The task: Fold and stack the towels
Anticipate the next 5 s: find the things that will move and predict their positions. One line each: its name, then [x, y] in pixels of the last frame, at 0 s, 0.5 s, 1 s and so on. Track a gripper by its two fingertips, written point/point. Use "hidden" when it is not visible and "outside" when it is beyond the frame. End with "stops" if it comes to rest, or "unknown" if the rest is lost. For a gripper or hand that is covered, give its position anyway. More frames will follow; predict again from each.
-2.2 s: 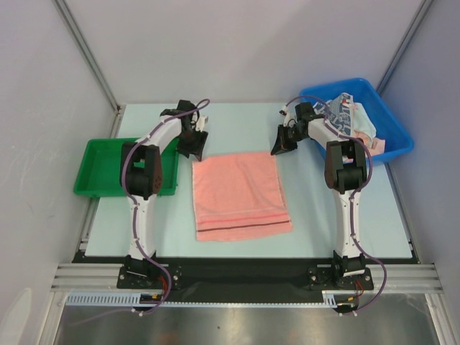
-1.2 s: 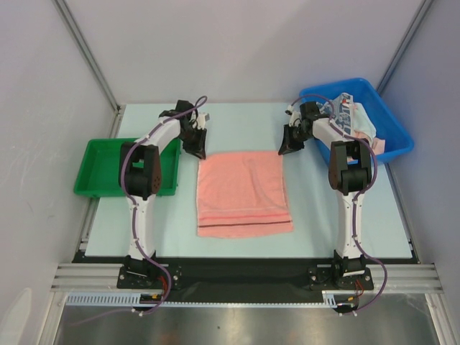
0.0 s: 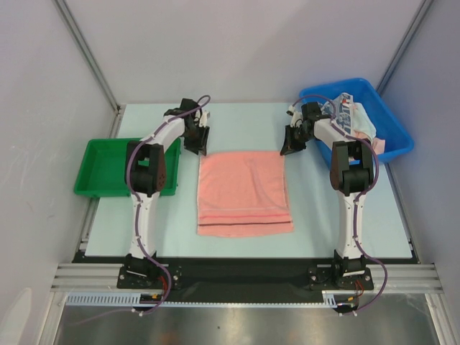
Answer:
pink striped towel: [244, 194] [245, 191] [248, 168] [250, 143] [247, 138] [244, 134] [242, 159] [242, 201] [244, 205] stops
robot's left gripper: [199, 154]/[206, 154] [205, 154]/[205, 154] [202, 126]/[202, 126] [193, 103]/[193, 103] [180, 100]/[180, 100] [183, 105]/[183, 105] [180, 121]/[180, 121] [188, 149]/[188, 149] [199, 145]/[204, 146] [196, 155]/[207, 157] [200, 173]/[211, 174]
robot's right gripper: [282, 154]/[282, 154] [283, 154]/[283, 154] [291, 127]/[291, 127] [303, 97]/[303, 97] [303, 102]/[303, 102] [297, 104]/[297, 104] [304, 124]/[304, 124] [294, 155]/[294, 155] [283, 150]/[284, 150] [281, 150]/[282, 150] [289, 213]/[289, 213]

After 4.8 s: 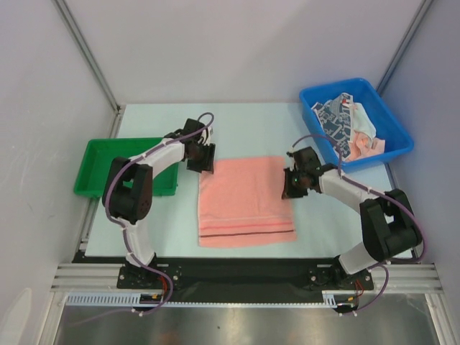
pink striped towel: [245, 202] [247, 201] [247, 201] [247, 201] [247, 201] [247, 201] [247, 201] [247, 201] [247, 201] [246, 198] [246, 189]
robot's left gripper: [202, 171]/[213, 172] [199, 165]/[210, 167] [199, 154]/[210, 158] [199, 158]/[208, 163] [196, 157]/[204, 162] [196, 158]/[204, 163] [196, 158]/[204, 163] [197, 156]/[205, 161] [200, 157]/[207, 162] [203, 163]/[205, 164] [205, 152]/[205, 152]
robot's right gripper: [282, 196]/[282, 196] [291, 210]/[294, 210] [274, 153]/[279, 152] [276, 155]/[280, 153] [283, 157]/[286, 156] [280, 158]/[283, 156] [279, 157]/[282, 155] [281, 157]/[281, 157] [283, 156]/[283, 156] [283, 156]/[283, 156] [284, 149]/[284, 149]

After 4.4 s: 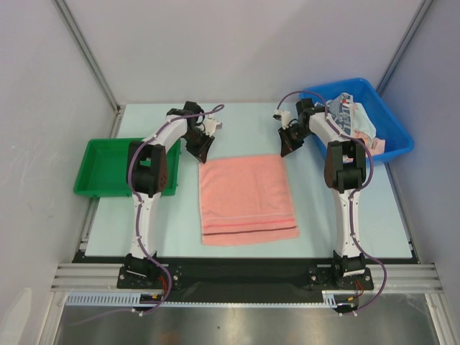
pink striped towel: [247, 201] [246, 192] [245, 183] [246, 180] [246, 187] [246, 195] [247, 197] stops
robot's left gripper: [202, 161]/[205, 163] [205, 162]/[205, 162] [205, 138]/[205, 138] [205, 139]/[205, 139] [204, 160]/[204, 160] [205, 188]/[205, 188] [200, 195]/[200, 195] [202, 206]/[202, 206] [191, 208]/[200, 212] [195, 211]/[208, 212] [197, 210]/[206, 209]
robot's right gripper: [283, 156]/[283, 156] [283, 154]/[283, 154] [286, 137]/[286, 137] [290, 137]/[290, 137] [293, 157]/[293, 157] [293, 184]/[293, 184] [293, 194]/[293, 194] [296, 204]/[296, 204] [296, 203]/[302, 203] [292, 206]/[300, 206] [295, 208]/[301, 209]

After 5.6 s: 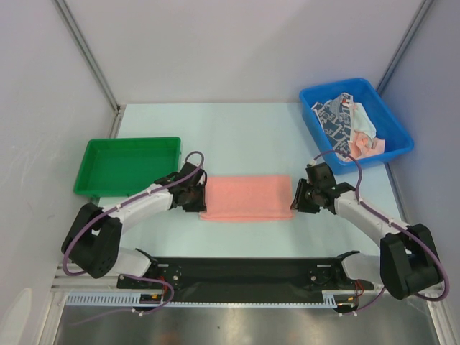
pink striped towel: [248, 198] [248, 199] [249, 201] [250, 206] [251, 209] [251, 209] [251, 209] [247, 207] [220, 194] [193, 180] [167, 173]
robot's left gripper: [200, 210]/[205, 210] [202, 210]/[202, 210] [201, 219]/[201, 219] [203, 220]/[203, 220] [203, 229]/[203, 229] [192, 227]/[206, 226] [195, 215]/[210, 213] [211, 209]/[213, 209] [202, 194]/[202, 194] [162, 162]/[162, 162] [126, 162]/[126, 162]
robot's right gripper: [291, 207]/[298, 209] [295, 210]/[295, 210] [298, 214]/[298, 214] [301, 214]/[301, 214] [307, 216]/[307, 216] [306, 216]/[311, 219] [293, 217]/[296, 219] [290, 209]/[301, 214] [285, 186]/[305, 194] [286, 187]/[307, 194] [283, 183]/[303, 189]

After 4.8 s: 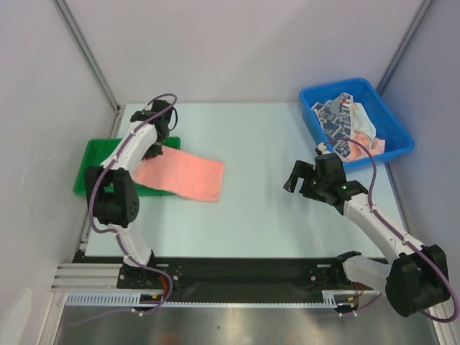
pink striped towel: [178, 174] [154, 172] [135, 170] [131, 169] stops
blue patterned towel: [335, 124] [335, 124] [335, 124] [335, 124] [335, 124] [335, 124] [322, 100] [305, 75] [263, 189] [264, 196] [264, 196]
robot's left gripper: [142, 159]/[142, 159] [111, 166]/[111, 166] [103, 165]/[103, 165] [88, 162]/[103, 159] [170, 136]/[196, 137] [200, 145]/[221, 151] [205, 147]/[225, 153] [189, 139]/[213, 142] [184, 159]/[205, 159] [225, 145]/[240, 147] [238, 155]/[251, 157]
robot's right gripper: [285, 186]/[306, 193] [280, 181]/[300, 187] [277, 179]/[298, 184] [276, 172]/[297, 177] [315, 105]/[337, 115] [327, 120]/[345, 123] [343, 103]/[343, 103] [312, 85]/[312, 85] [267, 218]/[274, 216] [287, 174]/[294, 176] [292, 175]/[299, 178]

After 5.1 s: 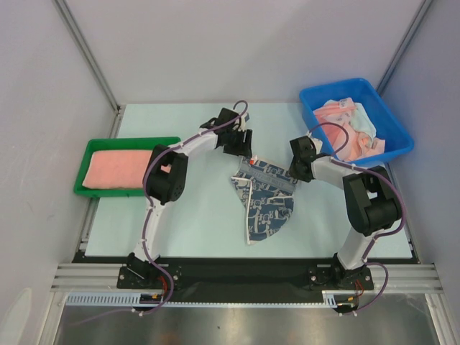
blue patterned towel: [264, 196] [266, 169] [268, 142] [262, 137] [253, 167] [252, 184] [246, 180] [241, 179] [240, 190] [240, 193] [240, 195]
robot's left gripper: [239, 155]/[252, 157] [247, 158]/[249, 158] [245, 153]/[245, 153] [219, 100]/[219, 100] [223, 138]/[223, 138] [221, 114]/[221, 114] [220, 114]/[220, 114] [215, 135]/[215, 135] [213, 176]/[213, 176] [201, 191]/[209, 191] [202, 194]/[214, 191]
robot's right gripper: [294, 174]/[301, 177] [297, 172]/[303, 175] [295, 162]/[295, 162] [310, 95]/[310, 95] [327, 126]/[327, 126] [294, 103]/[294, 103] [275, 111]/[275, 111] [275, 132]/[275, 132] [270, 187]/[270, 187] [269, 202]/[270, 202] [270, 208]/[270, 207]

